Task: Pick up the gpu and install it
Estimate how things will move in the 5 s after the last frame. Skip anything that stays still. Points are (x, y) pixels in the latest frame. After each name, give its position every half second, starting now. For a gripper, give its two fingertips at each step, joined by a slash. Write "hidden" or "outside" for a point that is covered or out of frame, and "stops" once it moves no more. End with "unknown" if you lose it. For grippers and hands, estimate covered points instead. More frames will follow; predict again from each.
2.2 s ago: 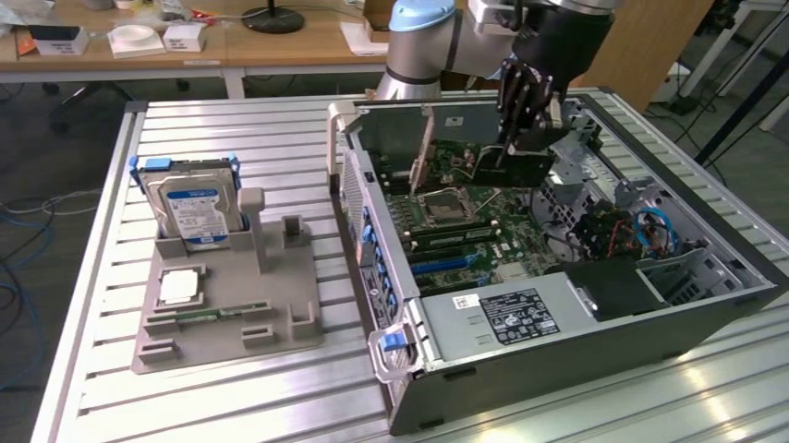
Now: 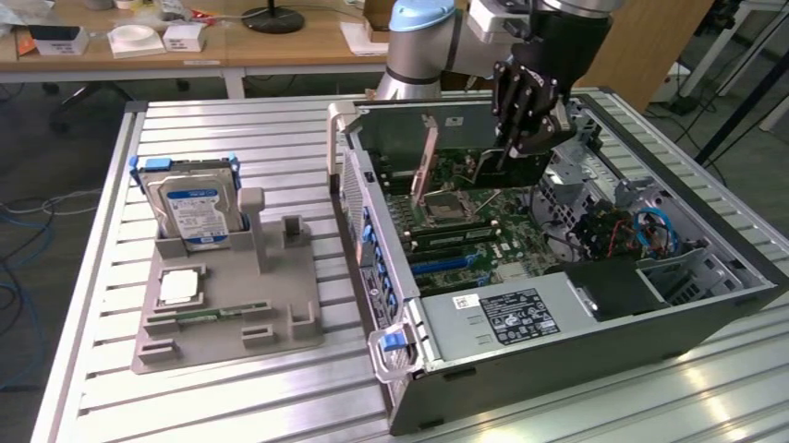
graphics card: (485, 169) (483, 174) (481, 178) (480, 182) (479, 185) (478, 188) (477, 190) (476, 192) stops
gripper: (498, 159)/(504, 169) (497, 163)/(503, 173) (495, 169)/(501, 178) (493, 175)/(499, 184) (492, 178)/(498, 187) (492, 178)/(498, 187) (492, 178)/(498, 187) (491, 181)/(497, 190) (490, 183)/(496, 192) stops

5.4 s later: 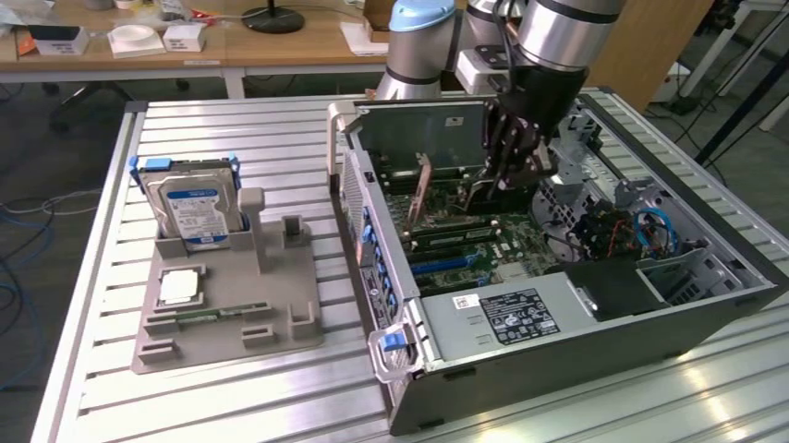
graphics card: (473, 198) (473, 200) (472, 202) (471, 204) (469, 207) (468, 211) (466, 214) (465, 216) stops
gripper: (489, 189)/(494, 198) (488, 189)/(494, 198) (488, 191)/(493, 200) (486, 196)/(491, 205) (484, 201)/(489, 211) (482, 206)/(487, 215) (481, 208)/(486, 217) (480, 210)/(485, 219) (477, 214)/(482, 223) stops

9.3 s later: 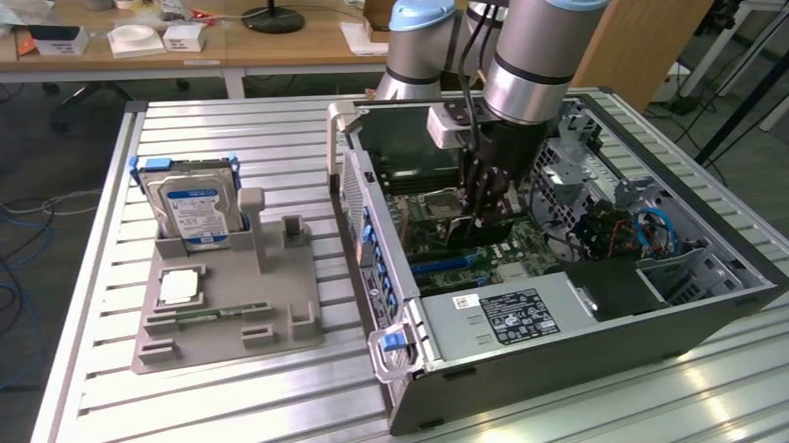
graphics card: (455, 229) (453, 232) (451, 235) (449, 237) (448, 237) (448, 236) (447, 237) (447, 239) (446, 240) stops
gripper: (467, 224)/(473, 233) (465, 226)/(470, 235) (465, 230)/(470, 239) (461, 232)/(466, 241) (459, 231)/(464, 240) (459, 229)/(464, 239) (458, 230)/(463, 240) (457, 232)/(462, 242) stops

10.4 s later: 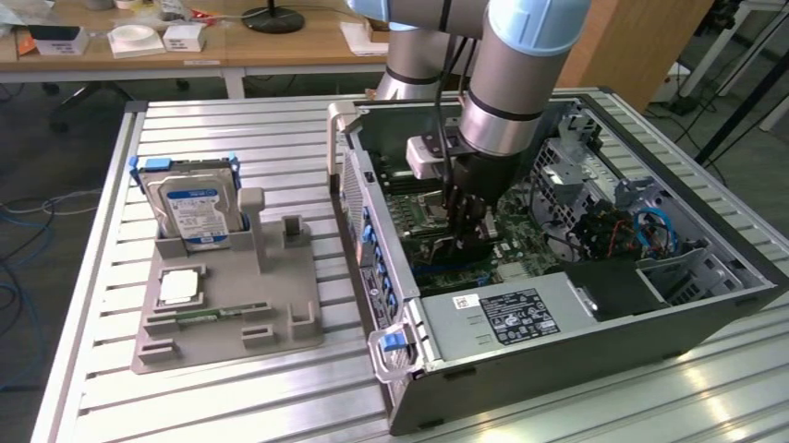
gripper: (451, 244)/(455, 253) (451, 245)/(455, 254) (451, 245)/(455, 254) (450, 245)/(455, 254) (450, 245)/(455, 254) (450, 245)/(455, 254) (449, 241)/(457, 258) (447, 237)/(459, 260) (449, 232)/(461, 255) (451, 226)/(462, 250) (452, 222)/(464, 245)

